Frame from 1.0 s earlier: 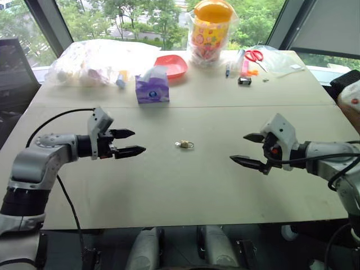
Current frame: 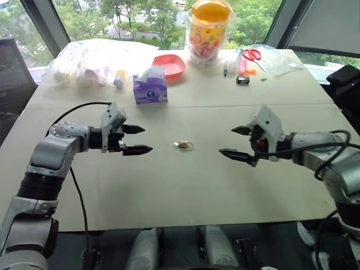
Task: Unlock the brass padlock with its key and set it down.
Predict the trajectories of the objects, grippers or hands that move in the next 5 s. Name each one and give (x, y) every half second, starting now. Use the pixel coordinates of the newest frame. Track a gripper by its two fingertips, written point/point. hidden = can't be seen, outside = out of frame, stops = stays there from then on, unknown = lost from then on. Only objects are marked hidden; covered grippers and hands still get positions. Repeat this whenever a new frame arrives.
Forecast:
brass padlock: (187, 145) (187, 145) (184, 144) (185, 146) (194, 108) (194, 102) (195, 105) (195, 107) (197, 116) (190, 109) (190, 109)
small silver key: (178, 145) (178, 145) (175, 144) (177, 147) (185, 108) (185, 101) (185, 105) (185, 107) (188, 116) (181, 108) hidden
left gripper: (145, 130)/(153, 148) (137, 129)/(142, 151) (142, 133)/(148, 154) (142, 134)/(148, 155) (169, 109)/(175, 118) (185, 101)/(185, 103) (186, 104)/(186, 106) (187, 106)/(187, 108) (189, 114)/(190, 116) (179, 105)/(183, 114) (185, 103)/(186, 112)
right gripper: (231, 130)/(218, 150) (192, 134)/(184, 152) (185, 134)/(180, 152) (182, 142)/(179, 150) (189, 104)/(188, 112) (189, 97)/(188, 106) (190, 101)/(189, 109) (190, 103)/(188, 111) (192, 112)/(190, 119) (186, 103)/(183, 113) (186, 104)/(184, 114)

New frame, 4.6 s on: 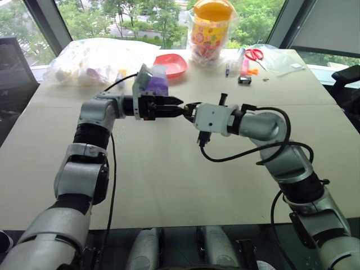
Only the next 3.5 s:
brass padlock: (191, 109) (190, 109) (189, 110) (188, 110) (189, 111) (189, 113) (191, 111) (197, 116)
left gripper: (184, 102)/(186, 111) (185, 103)/(187, 112) (187, 105)/(188, 112) (187, 105)/(188, 112) (183, 107)/(186, 112) (184, 108)/(187, 113) (186, 105)/(189, 111) (193, 111)/(196, 116)
right gripper: (186, 105)/(183, 114) (186, 104)/(184, 114) (186, 103)/(184, 114) (190, 102)/(187, 116) (202, 100)/(195, 119) (196, 107)/(194, 110) (193, 116)/(191, 118) (212, 135)/(210, 138)

